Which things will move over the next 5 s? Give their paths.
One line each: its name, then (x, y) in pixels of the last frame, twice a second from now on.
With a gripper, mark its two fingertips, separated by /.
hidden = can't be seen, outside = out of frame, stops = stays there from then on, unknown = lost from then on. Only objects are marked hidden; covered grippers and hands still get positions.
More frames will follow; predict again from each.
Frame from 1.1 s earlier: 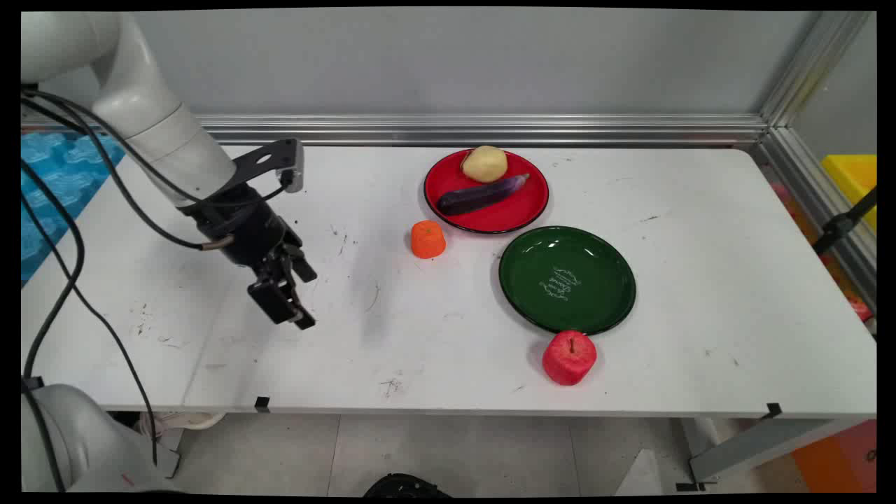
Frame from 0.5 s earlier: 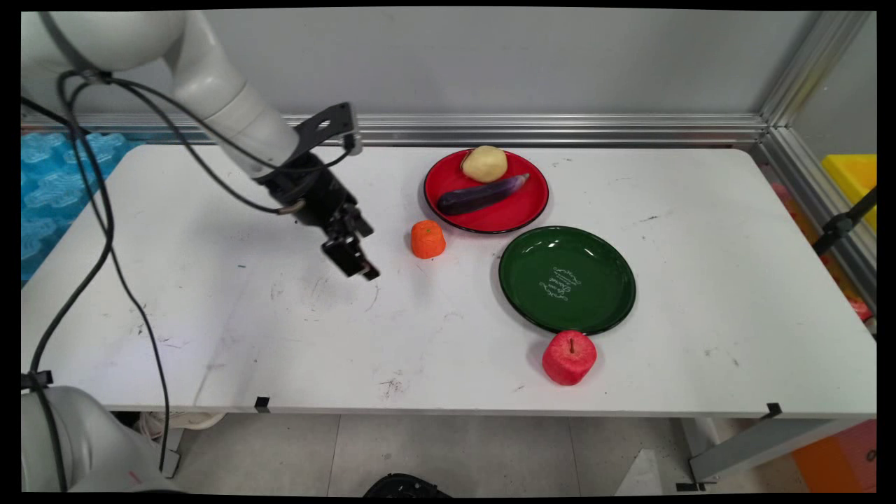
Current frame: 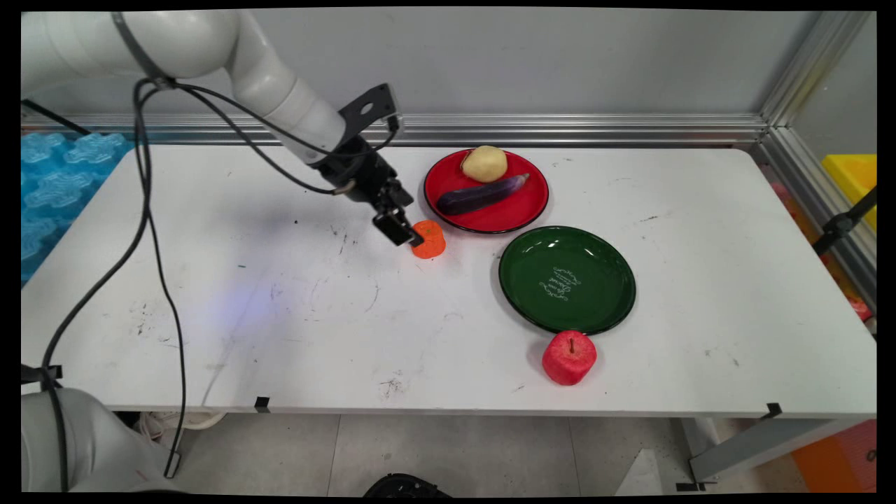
purple eggplant: (480, 196) (480, 196) (480, 196) (480, 196) (480, 196) (481, 196) (484, 196) (487, 196) (473, 211) (443, 240) (440, 252)
black robot gripper: (419, 242)/(409, 202) (440, 225)/(430, 187) (448, 220)/(438, 183) (455, 216)/(444, 180) (461, 213)/(451, 180) (464, 213)/(457, 188) (464, 213)/(458, 191) (465, 213)/(459, 193) (448, 227)/(443, 208) (415, 254)/(414, 232) (413, 265)/(412, 243)

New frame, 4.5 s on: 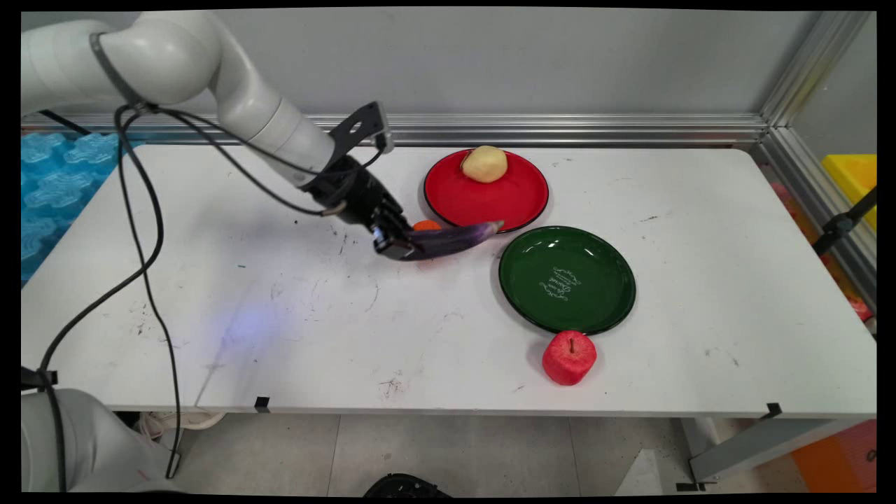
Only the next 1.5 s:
purple eggplant: (441, 242) (440, 252) (439, 262) (438, 270)
black robot gripper: (413, 256)/(412, 234) (413, 266)/(412, 244) (413, 275)/(413, 254) (413, 283)/(413, 262)

